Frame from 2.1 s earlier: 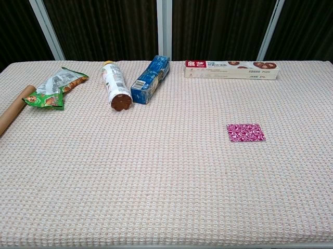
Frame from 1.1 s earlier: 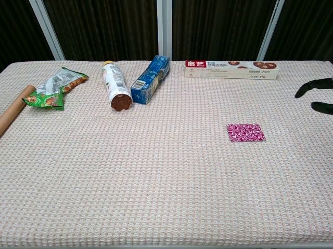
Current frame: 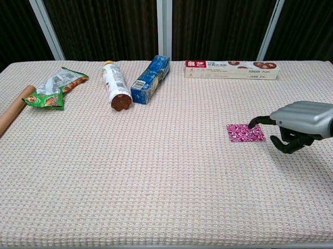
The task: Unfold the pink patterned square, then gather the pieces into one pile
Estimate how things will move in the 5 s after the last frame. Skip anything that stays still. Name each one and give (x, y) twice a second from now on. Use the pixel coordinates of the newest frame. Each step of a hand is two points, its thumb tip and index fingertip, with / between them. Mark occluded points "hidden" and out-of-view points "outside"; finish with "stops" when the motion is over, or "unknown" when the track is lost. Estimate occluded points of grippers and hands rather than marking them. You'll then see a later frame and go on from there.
pink patterned card: (246, 133) (246, 133) (246, 133) (246, 133) (251, 133) (270, 134) (281, 133) (282, 133) (282, 133) (286, 133) (288, 133)
right robot hand: (272, 137)/(249, 127) (263, 138)/(242, 129) (270, 136)/(250, 130) (260, 136)/(240, 130) (265, 138)/(245, 132) (283, 138)/(263, 132) (301, 136)/(280, 132) (296, 135)/(277, 131) (280, 135)/(262, 132) (285, 136)/(266, 132) (285, 130)/(267, 127)

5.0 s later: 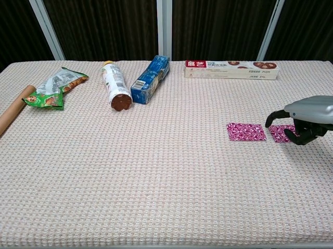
pink patterned card: (246, 132) (246, 132) (243, 128) (243, 120) (242, 115) (242, 112) stops
right robot hand: (285, 130)/(267, 127) (270, 136)/(252, 133) (264, 133)/(248, 130) (262, 126)/(247, 124) (260, 121)/(246, 118) (258, 115)/(245, 112) (257, 107)/(244, 104) (265, 131)/(255, 112) (259, 138)/(249, 118) (255, 141)/(245, 120) (253, 142)/(243, 122)

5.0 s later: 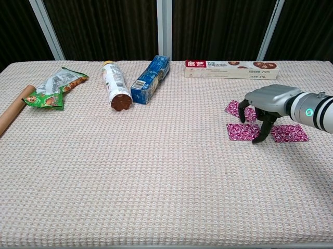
pink patterned card: (245, 132) (245, 132) (245, 128) (275, 119) (292, 122) (288, 132) (286, 133) stops
right robot hand: (253, 142)/(243, 122) (253, 143)/(242, 123) (256, 137)/(243, 117) (285, 129)/(273, 109) (302, 132)/(290, 111) (298, 141)/(286, 122) (296, 141)/(283, 121) (292, 134)/(280, 114) (275, 111)/(275, 93) (252, 103)/(271, 94) (240, 106)/(262, 98)

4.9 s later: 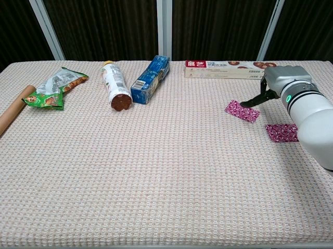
pink patterned card: (242, 111) (242, 111) (242, 111) (242, 111) (242, 111) (242, 112) (243, 111) (242, 107) (250, 104) (287, 119) (292, 129)
right robot hand: (241, 104)/(263, 96) (239, 112)/(259, 102) (236, 114)/(254, 104) (236, 118)/(250, 104) (237, 120)/(248, 105) (240, 121)/(245, 105) (245, 120)/(244, 102) (244, 116)/(243, 98) (253, 114)/(249, 94) (293, 129)/(286, 108) (299, 138)/(290, 118)

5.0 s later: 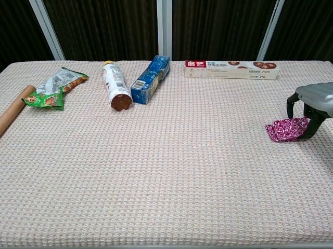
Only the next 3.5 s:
pink patterned card: (292, 129) (285, 130) (284, 130) stops
right robot hand: (299, 138)/(290, 118) (290, 141)/(284, 120) (287, 141)/(283, 120) (287, 141)/(283, 120) (292, 139)/(288, 117) (292, 140)/(287, 118) (296, 139)/(291, 117) (297, 136)/(292, 114)

